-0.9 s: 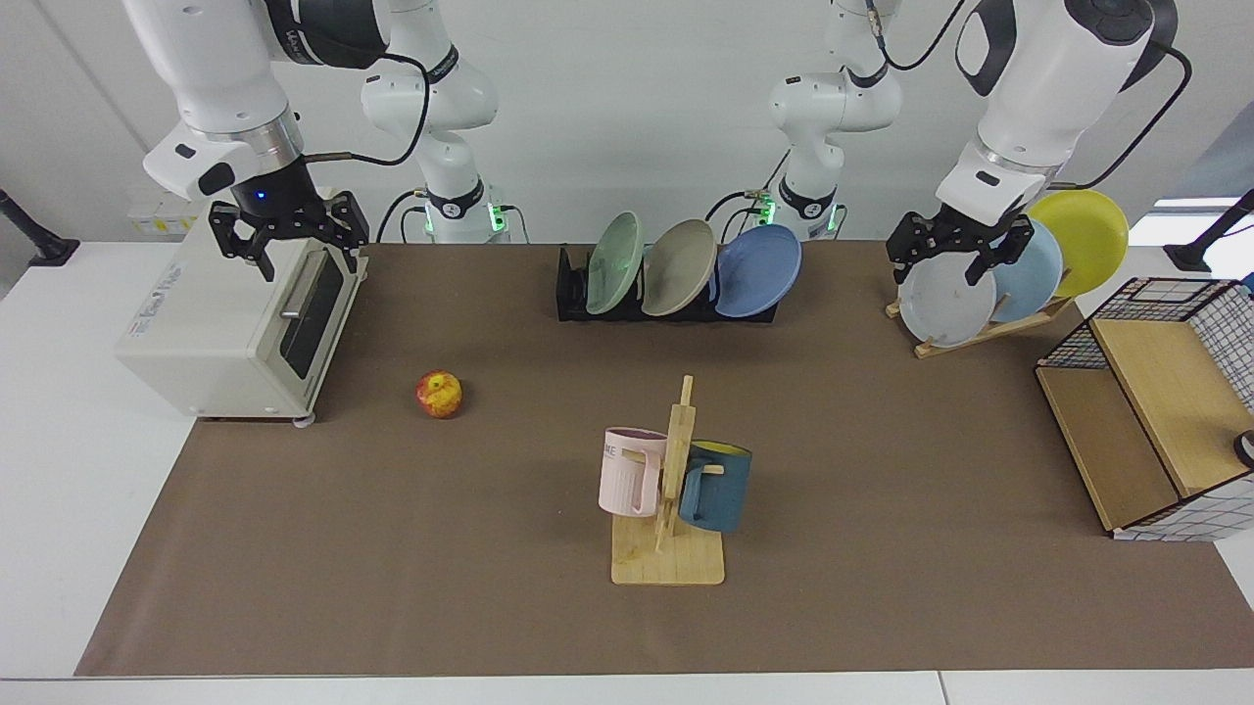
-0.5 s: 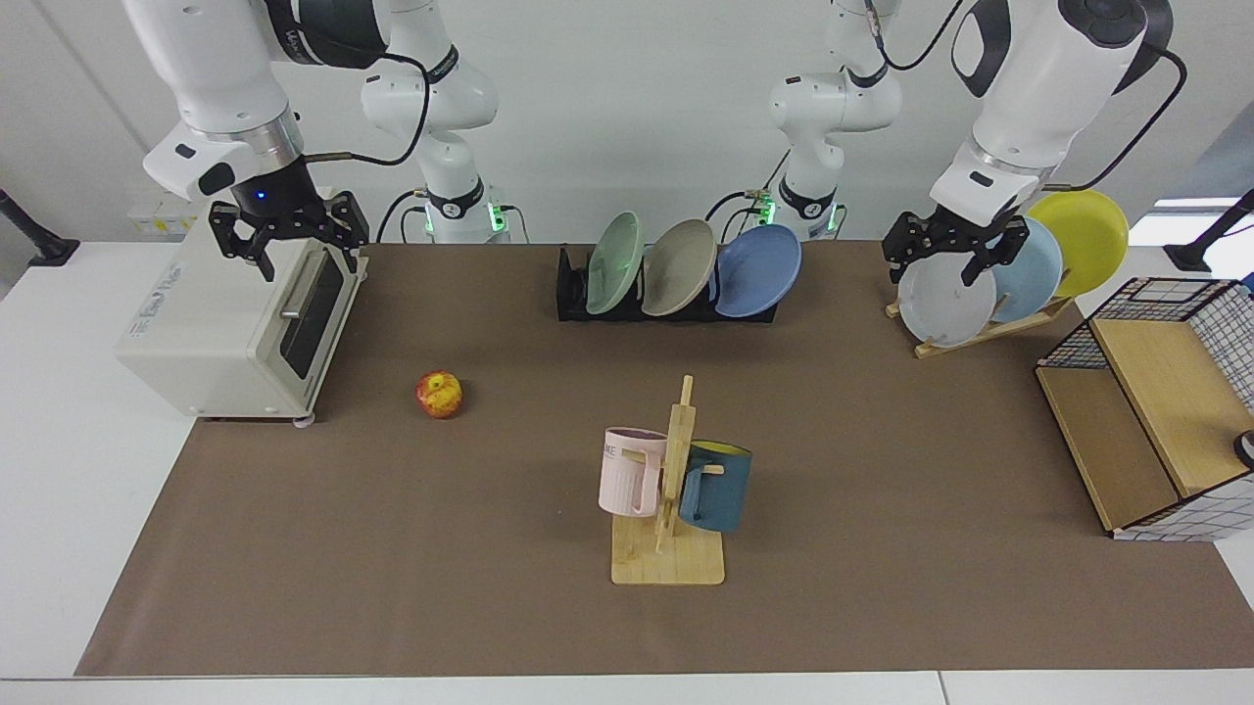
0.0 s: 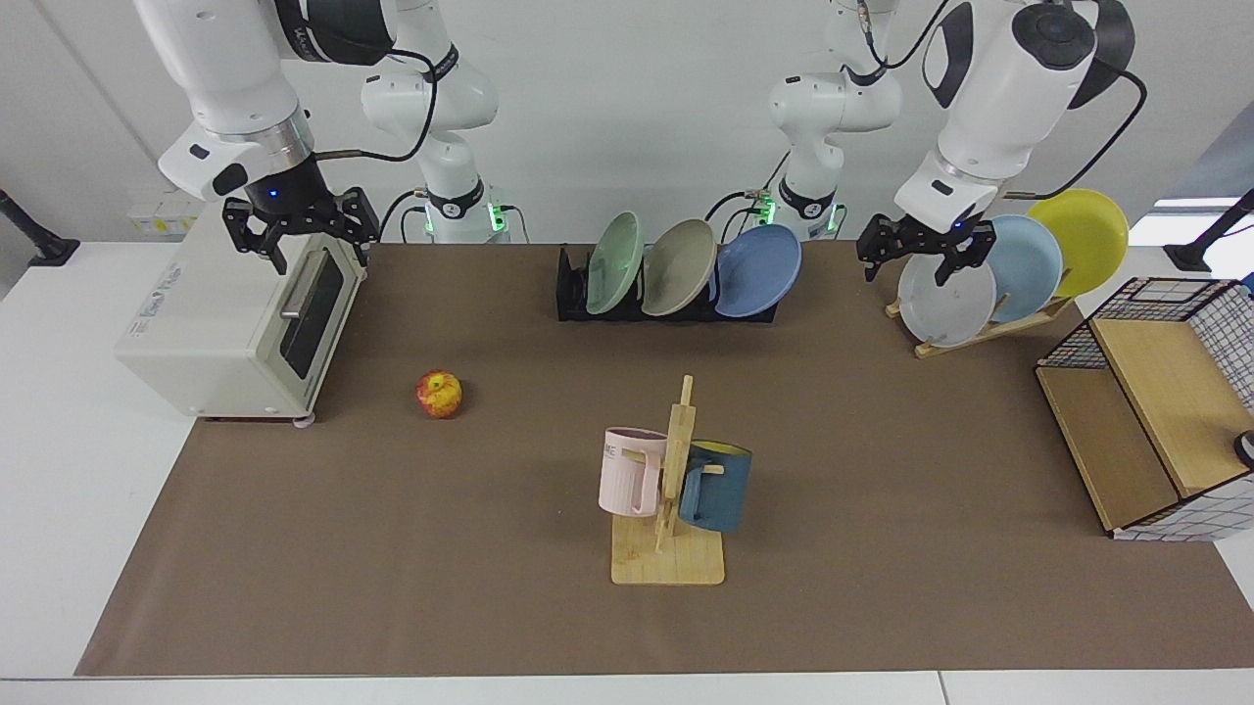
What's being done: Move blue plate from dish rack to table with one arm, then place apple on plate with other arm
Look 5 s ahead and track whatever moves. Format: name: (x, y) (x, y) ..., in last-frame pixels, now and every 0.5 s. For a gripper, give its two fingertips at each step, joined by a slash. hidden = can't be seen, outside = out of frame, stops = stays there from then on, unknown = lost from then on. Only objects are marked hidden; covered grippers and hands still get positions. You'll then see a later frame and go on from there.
blue plate: (756, 270) (756, 270) (756, 270) (756, 270) (756, 270) (756, 270) (756, 270) (755, 272) (774, 275) (793, 301) (752, 366)
red-yellow apple: (439, 394) (439, 394) (439, 394) (439, 394) (439, 394) (439, 394) (437, 398) (437, 398) (437, 397) (421, 387) (398, 321)
robot's left gripper: (875, 280)/(941, 283) (829, 267)/(889, 272) (818, 261)/(877, 268) (804, 249)/(861, 262) (794, 250)/(849, 264) (765, 259)/(816, 270) (763, 264)/(810, 270) (792, 269)/(797, 269) (816, 249)/(820, 248) (848, 311)/(852, 311) (802, 361)/(806, 361)
robot's right gripper: (287, 272)/(362, 264) (324, 332)/(391, 326) (389, 388)/(447, 385) (401, 401)/(456, 398) (409, 402)/(463, 399) (412, 405)/(462, 403) (419, 406)/(457, 404) (419, 406)/(456, 404) (417, 407)/(456, 405) (386, 374)/(431, 371) (373, 326)/(421, 323)

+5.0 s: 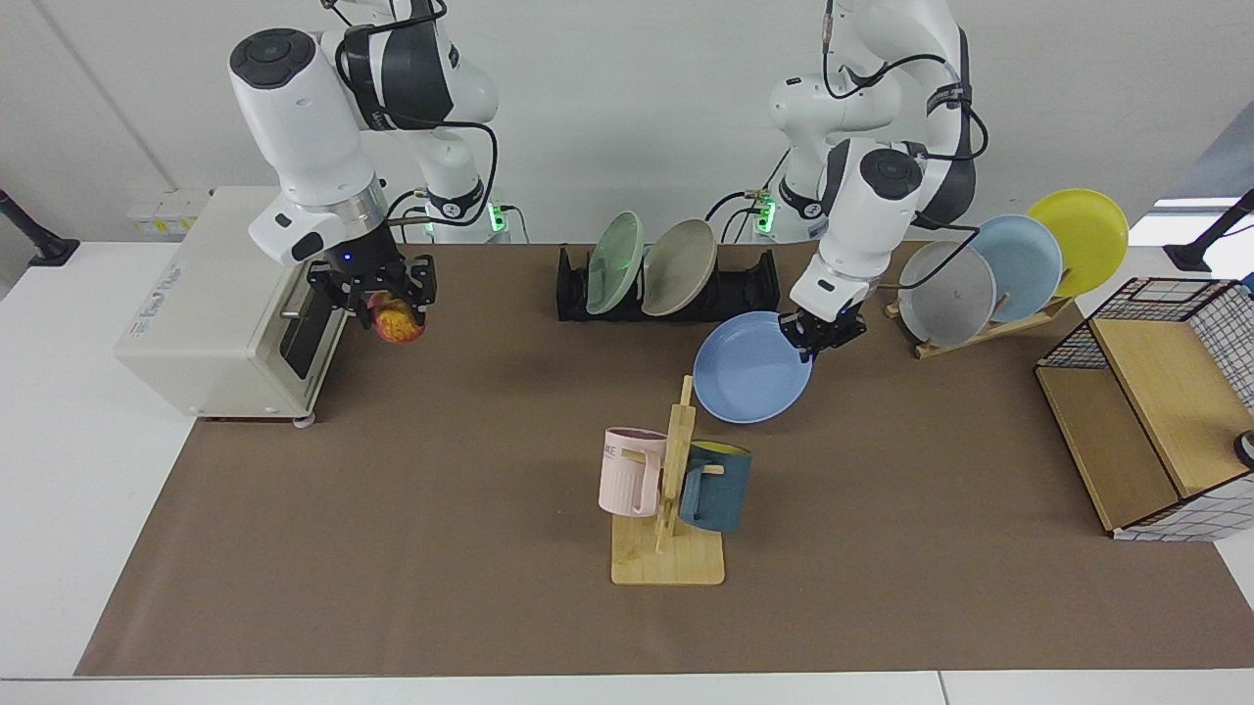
blue plate: (752, 366) (715, 388) (690, 402) (693, 403) stops
red-yellow apple: (398, 321) (451, 309) (516, 315) (584, 343) (626, 356) (678, 368) (692, 378) stops
robot's left gripper: (802, 361)/(806, 361) (762, 391)/(766, 392) (731, 409)/(741, 411) (770, 401)/(819, 408) (880, 389)/(938, 393) (942, 346)/(1007, 351) (956, 318)/(1023, 322) (972, 304)/(1043, 307) (973, 300)/(1045, 304) (977, 298)/(1048, 301) (977, 287)/(1050, 289)
robot's right gripper: (373, 326)/(421, 323) (385, 307)/(434, 304) (493, 317)/(539, 314) (575, 350)/(618, 349) (623, 362)/(663, 363) (673, 377)/(710, 378) (669, 384)/(710, 386) (634, 391)/(689, 393) (487, 346)/(551, 339) (332, 278)/(405, 269) (319, 277)/(393, 270)

